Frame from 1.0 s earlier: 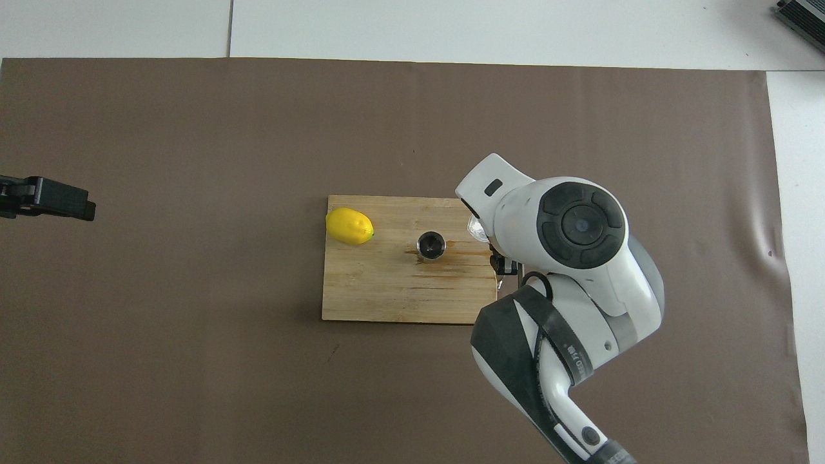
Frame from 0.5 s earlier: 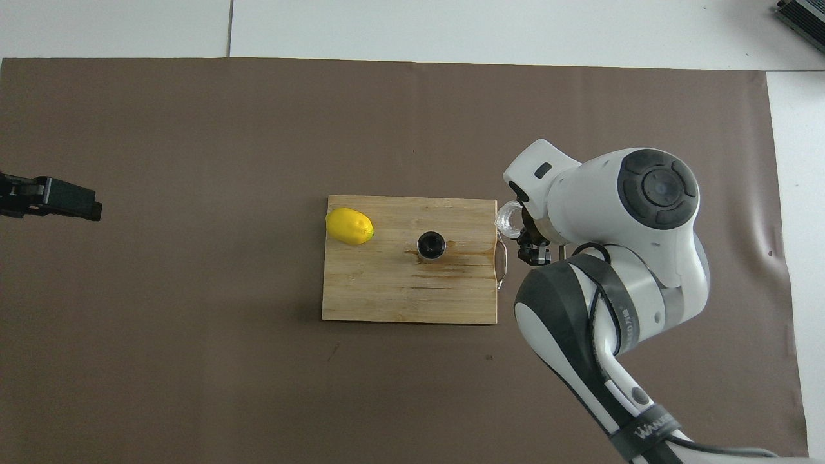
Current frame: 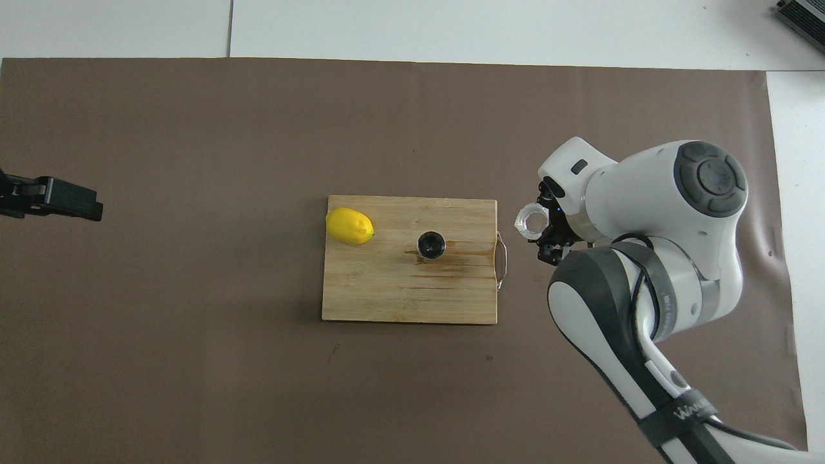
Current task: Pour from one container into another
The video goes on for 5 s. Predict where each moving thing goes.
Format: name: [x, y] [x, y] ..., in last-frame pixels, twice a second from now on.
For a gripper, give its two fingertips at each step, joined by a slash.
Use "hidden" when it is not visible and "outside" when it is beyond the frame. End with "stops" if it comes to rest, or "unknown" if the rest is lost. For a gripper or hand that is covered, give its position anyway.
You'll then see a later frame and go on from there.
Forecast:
small clear glass cup: [531, 222] [540, 225] [584, 227] [630, 247] [636, 256] [638, 260] stops
robot's left gripper: [89, 208]/[14, 206] [90, 208]/[16, 206] [95, 208]/[22, 206] [103, 209]/[29, 205] [111, 210]/[38, 205] [111, 210]/[38, 204] [111, 210]/[38, 204] [111, 210]/[38, 204] [111, 210]/[38, 204] [103, 210]/[30, 201] [90, 211]/[14, 199]
robot's right gripper: [533, 207]/[533, 236] [546, 214]/[547, 242] [584, 218]/[585, 245] [618, 235]/[619, 261] [630, 247]/[632, 272] [626, 251]/[627, 275] [625, 253]/[626, 279] [630, 242]/[633, 286] [648, 233]/[647, 281] [660, 215]/[648, 264] [664, 199]/[625, 238]

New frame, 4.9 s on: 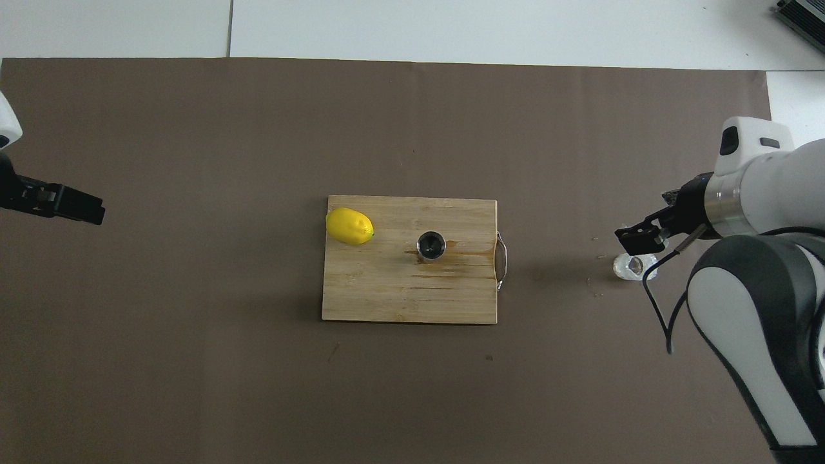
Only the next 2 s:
robot's left gripper: [91, 211]/[16, 199] [79, 209]/[2, 197] [67, 205]/outside [69, 207]/outside [57, 209]/outside
robot's right gripper: [663, 200]/[628, 240] [685, 185]/[625, 203] [738, 207]/[667, 209] [757, 222]/[684, 222] [760, 235]/[686, 231]

